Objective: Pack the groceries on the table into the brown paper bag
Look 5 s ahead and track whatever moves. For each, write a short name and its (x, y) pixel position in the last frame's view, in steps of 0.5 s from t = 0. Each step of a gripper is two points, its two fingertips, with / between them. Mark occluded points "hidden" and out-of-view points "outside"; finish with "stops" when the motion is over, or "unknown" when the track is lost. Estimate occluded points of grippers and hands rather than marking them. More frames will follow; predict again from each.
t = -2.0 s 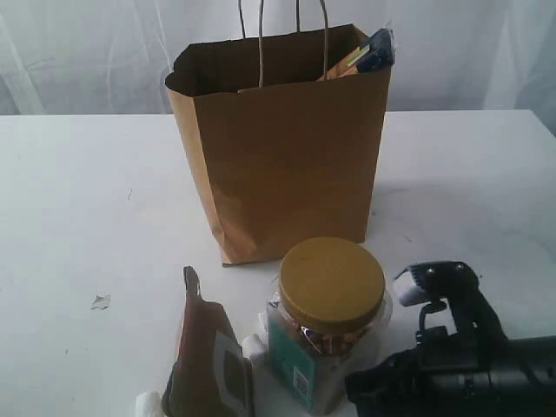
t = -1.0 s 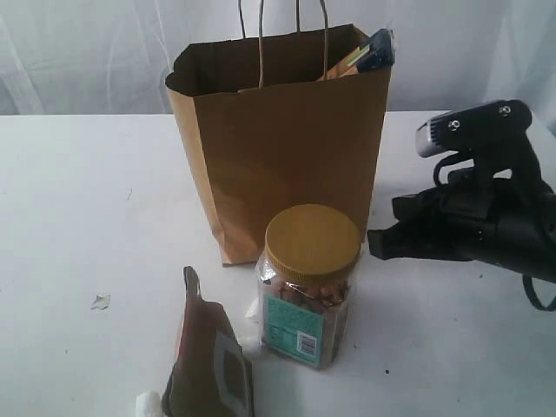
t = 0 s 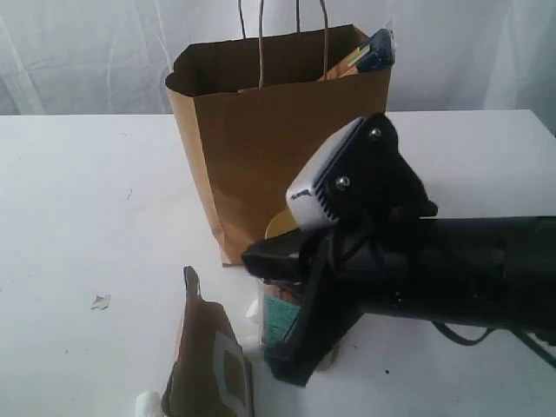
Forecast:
clear nut jar with gold lid: (308, 286) (312, 285) (324, 265) (348, 241) (366, 230) stops
robot's right gripper: (251, 262)/(251, 262) (231, 332)/(231, 332) (293, 295)/(293, 295) (361, 262)/(361, 261) (382, 237)/(382, 237) (467, 253)/(467, 253) (356, 365)/(432, 326) (369, 316)/(459, 296) (336, 285)/(419, 260) (333, 275)/(414, 254) (323, 255)/(403, 235)

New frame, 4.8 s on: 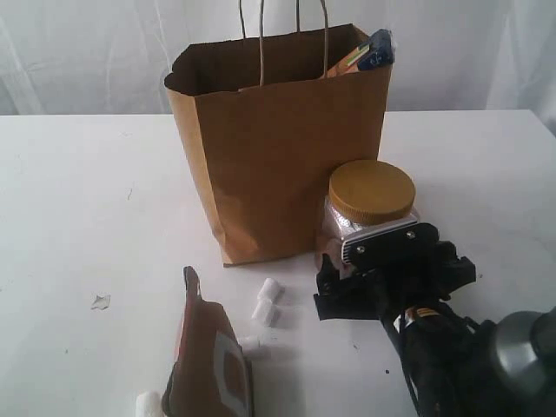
clear nut jar with gold lid: (367, 231) (367, 229) (372, 229) (384, 232) (402, 240) (421, 239) (441, 203) (463, 149) (482, 52) hidden (337, 0)
robot's right gripper: (326, 261)/(406, 240) (335, 250)/(405, 236) (339, 249)/(410, 237) (341, 249)/(411, 240) (366, 256)/(438, 253) (384, 252)/(459, 251) (395, 237)/(473, 239) (410, 187)/(494, 190) outside outside outside

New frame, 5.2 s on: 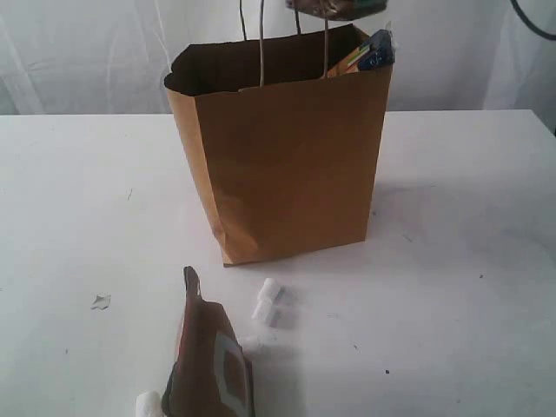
clear nut jar with gold lid: (337, 0) (328, 2) (320, 5) (311, 7) hidden (368, 2) (309, 5) (282, 25) (263, 38) (259, 43) (255, 48)
robot's right gripper: outside outside outside outside outside outside outside (293, 9)/outside (255, 41)/(273, 12) (256, 44)/(275, 15) (258, 53)/(277, 26)

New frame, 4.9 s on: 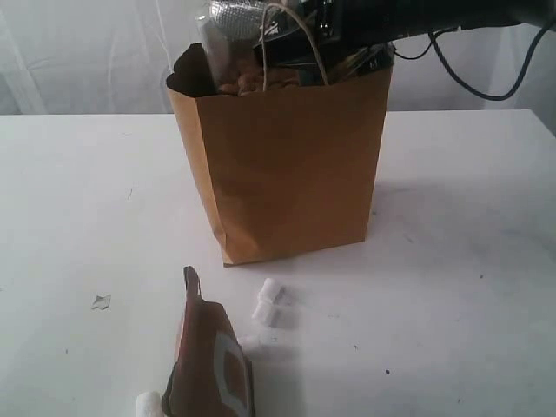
clear nut jar with gold lid: (256, 47) (248, 50) (222, 63) stops
robot's right gripper: (258, 53)/(277, 26) (254, 51)/(279, 26) (253, 66)/(275, 37) (279, 28)/outside outside (518, 19)/(526, 11) outside (507, 114)/(507, 114) (301, 217)/(301, 216) (171, 258)/(172, 258) (136, 295)/(186, 258)

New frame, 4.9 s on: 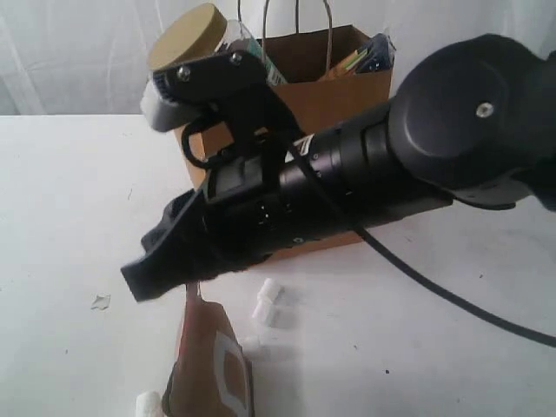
brown pouch with orange label: (208, 358) (208, 358) (208, 358) (211, 361) (211, 370) (212, 379) (219, 379) (223, 368) (218, 311) (296, 187) (436, 66)
robot's right gripper: (150, 245)/(172, 231) (110, 294)/(190, 227) (157, 302)/(239, 247) (156, 375)/(247, 334) (160, 407)/(248, 370) (175, 410)/(242, 382) (201, 406)/(253, 376) (189, 379)/(238, 351) (171, 296)/(223, 283) (265, 163)/(314, 161) (400, 37)/(447, 39)

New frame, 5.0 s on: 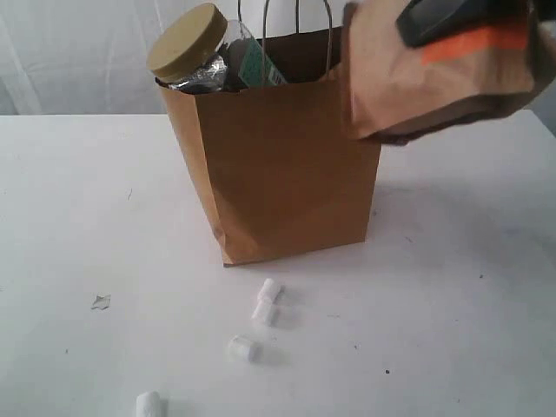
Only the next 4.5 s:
clear nut jar with gold lid: (222, 63) (222, 63) (222, 63) (222, 63) (220, 64) (216, 66) (214, 68) stops
brown pouch with orange label: (447, 54) (504, 10) (455, 10) (407, 10) (358, 16) (332, 23) (322, 30) (316, 40) (313, 43) (313, 43)
robot's right gripper: (413, 22)/(460, 22) outside outside outside outside outside (307, 11)/(326, 3) (306, 12)/(328, 1) outside outside

